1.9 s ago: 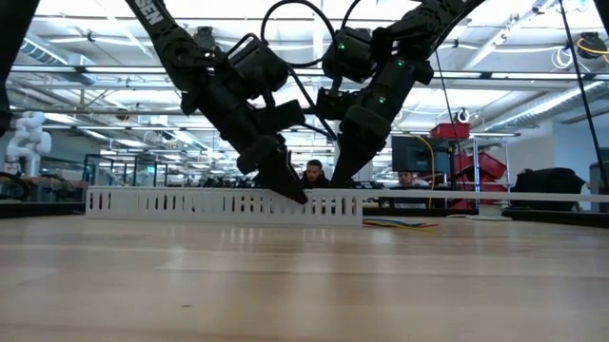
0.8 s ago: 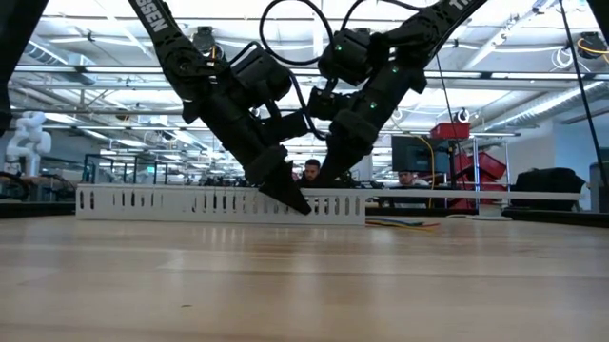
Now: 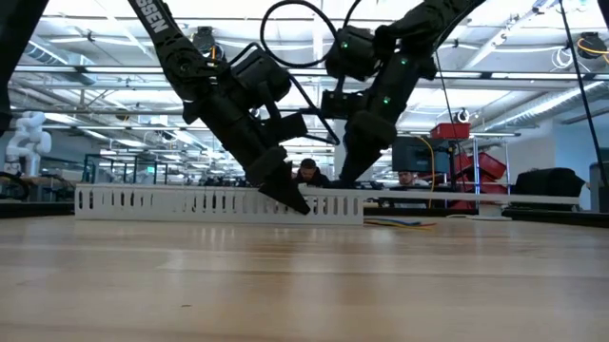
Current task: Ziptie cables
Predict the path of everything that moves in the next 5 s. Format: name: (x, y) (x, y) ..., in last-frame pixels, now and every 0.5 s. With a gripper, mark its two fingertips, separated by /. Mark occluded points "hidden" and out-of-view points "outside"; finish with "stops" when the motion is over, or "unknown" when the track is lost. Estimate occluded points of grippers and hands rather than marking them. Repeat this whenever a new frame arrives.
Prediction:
white slotted cable duct: (220, 205) (217, 205) (227, 205) (229, 205) (233, 205) (235, 205) (238, 205) (243, 205) (238, 205) (233, 205) (238, 205)
long white duct cover: (439, 195) (433, 194) (440, 194) (439, 194) (438, 194) (439, 194) (447, 194) (458, 194) (450, 194) (435, 194) (442, 193)
multicolored wire bundle: (400, 224) (391, 223) (390, 223) (391, 223) (401, 223) (403, 223) (403, 223) (403, 223) (405, 223) (408, 223) (418, 222)
robot's left gripper: (303, 209)/(305, 214) (295, 196)/(296, 204) (270, 201)/(268, 213) (266, 209)/(265, 218) (278, 216)/(280, 224) (278, 192)/(278, 202) (283, 186)/(283, 196) (288, 189)/(284, 199) (285, 211)/(283, 222) (287, 215)/(290, 222) (294, 211)/(297, 218)
robot's right gripper: (340, 200)/(340, 200) (335, 200)/(335, 200) (336, 201)/(336, 201) (333, 200)/(333, 200) (315, 201)/(315, 201) (320, 204)/(320, 204) (322, 206)/(322, 206) (323, 206)/(323, 206) (327, 207)/(327, 207) (318, 202)/(318, 202) (317, 167)/(317, 167)

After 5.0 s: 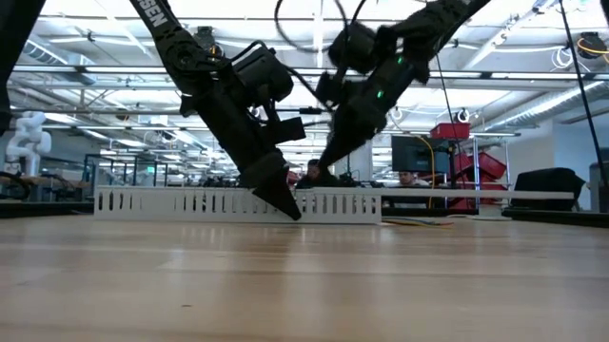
white slotted cable duct: (238, 205) (236, 205) (236, 205) (256, 206) (273, 206) (279, 206) (284, 205) (284, 206) (281, 206) (274, 206) (267, 205)
long white duct cover: (442, 193) (436, 194) (432, 194) (454, 193) (474, 193) (486, 191) (497, 190) (498, 190) (495, 191) (481, 193) (464, 194)
multicolored wire bundle: (418, 222) (416, 223) (416, 223) (416, 225) (420, 226) (435, 228) (451, 229) (452, 229) (448, 229) (444, 226) (442, 223)
robot's left gripper: (294, 211)/(297, 218) (292, 212)/(295, 219) (292, 212)/(294, 219) (283, 181)/(283, 192) (266, 200)/(263, 212) (266, 223)/(266, 233) (272, 215)/(277, 223) (280, 167)/(281, 173) (269, 205)/(273, 214) (265, 205)/(271, 214) (264, 207)/(272, 215)
robot's right gripper: (317, 167)/(317, 167) (333, 192)/(333, 192) (315, 193)/(315, 193) (318, 196)/(318, 196) (321, 198)/(321, 198) (328, 200)/(328, 200) (333, 176)/(333, 176) (343, 172)/(343, 172) (341, 167)/(341, 167) (341, 164)/(341, 164) (362, 217)/(362, 217)

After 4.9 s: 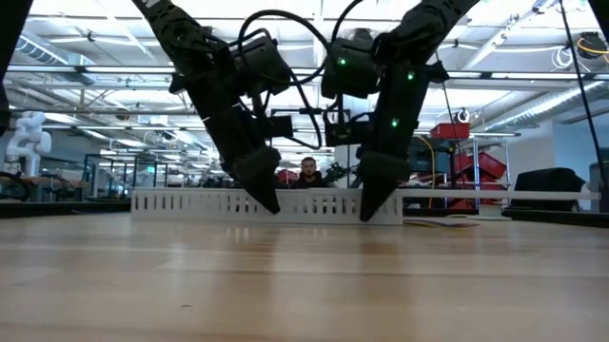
white slotted cable duct: (267, 206) (266, 201) (268, 198) (276, 192) (281, 189) (255, 203) (248, 205) stops
long white duct cover: (464, 194) (464, 195) (469, 196) (477, 199) (481, 200) (439, 195) (428, 194) stops
multicolored wire bundle: (441, 223) (447, 224) (452, 224) (454, 224) (455, 224) (442, 222) (439, 221) stops
robot's left gripper: (265, 205)/(273, 214) (268, 193)/(274, 199) (273, 193)/(276, 198) (274, 200)/(273, 205) (281, 168)/(282, 173) (264, 185)/(259, 192) (291, 171)/(294, 176) (299, 207)/(307, 218) (295, 217)/(305, 227) (291, 224)/(295, 233) (293, 227)/(298, 236)
robot's right gripper: (364, 219)/(364, 219) (357, 215)/(357, 215) (356, 215)/(356, 215) (356, 217)/(356, 217) (357, 218)/(357, 218) (358, 218)/(358, 218) (350, 211)/(350, 211) (351, 164)/(351, 164) (344, 179)/(344, 179) (332, 190)/(332, 190) (317, 191)/(317, 191)

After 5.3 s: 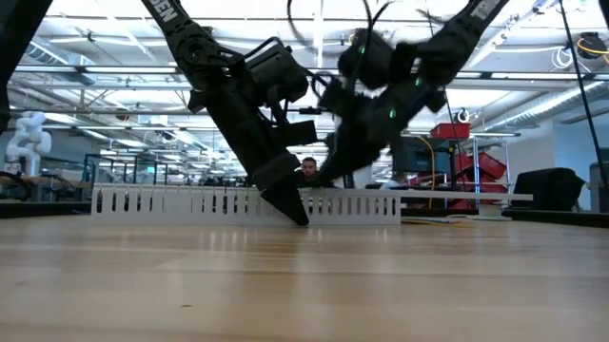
robot's left gripper: (295, 226)/(301, 235) (296, 226)/(301, 234) (296, 225)/(302, 234) (299, 224)/(305, 232) (298, 225)/(304, 233) (301, 223)/(305, 232) (309, 218)/(314, 226) (310, 217)/(315, 225) (299, 210)/(304, 216) (262, 210)/(262, 219) (258, 218)/(259, 226)
robot's right gripper: (310, 184)/(310, 184) (329, 171)/(329, 171) (304, 184)/(304, 184) (332, 160)/(332, 160) (308, 189)/(308, 189) (349, 160)/(349, 160) (345, 155)/(345, 155) (346, 192)/(346, 192) (343, 191)/(343, 191) stops

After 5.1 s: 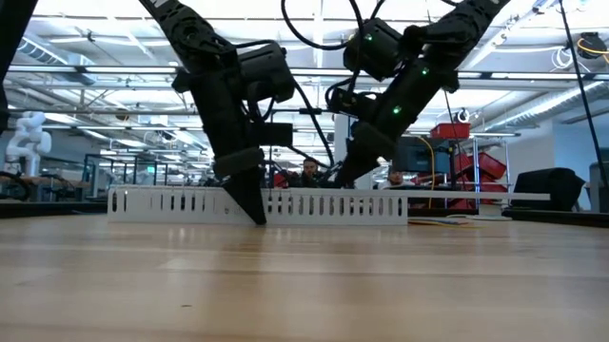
white slotted cable duct: (258, 206) (259, 206) (267, 206) (269, 206) (271, 206) (267, 206) (267, 206) (271, 206) (275, 206) (272, 206) (267, 206)
robot's left gripper: (258, 221)/(259, 229) (261, 225)/(262, 233) (268, 223)/(270, 230) (269, 224)/(271, 231) (272, 222)/(274, 230) (290, 211)/(293, 220) (291, 211)/(296, 219) (292, 226)/(297, 233) stops
robot's right gripper: (332, 189)/(332, 189) (306, 189)/(306, 189) (312, 171)/(312, 171) (291, 192)/(291, 192) (314, 172)/(314, 172) (319, 191)/(319, 191) (320, 193)/(320, 193) (311, 194)/(311, 194) (310, 173)/(310, 173) (321, 187)/(321, 187) (306, 189)/(306, 189)

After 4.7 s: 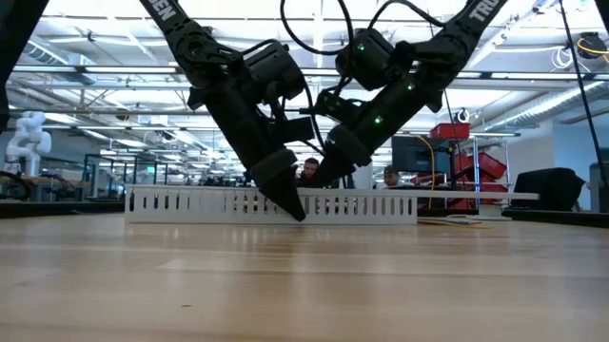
robot's left gripper: (292, 227)/(296, 234) (295, 222)/(300, 229) (281, 206)/(284, 214) (289, 206)/(293, 213) (296, 202)/(300, 209) (293, 205)/(297, 212) (292, 204)/(296, 211) (268, 195)/(269, 203) (255, 215)/(255, 222) (261, 222)/(264, 226) (267, 222)/(270, 225)
robot's right gripper: (307, 191)/(307, 191) (308, 190)/(308, 190) (310, 193)/(310, 193) (293, 197)/(293, 197) (311, 140)/(311, 140) (321, 188)/(321, 188) (321, 201)/(321, 201) (321, 202)/(321, 202) (322, 202)/(322, 202) (308, 206)/(308, 206) (314, 179)/(314, 179)

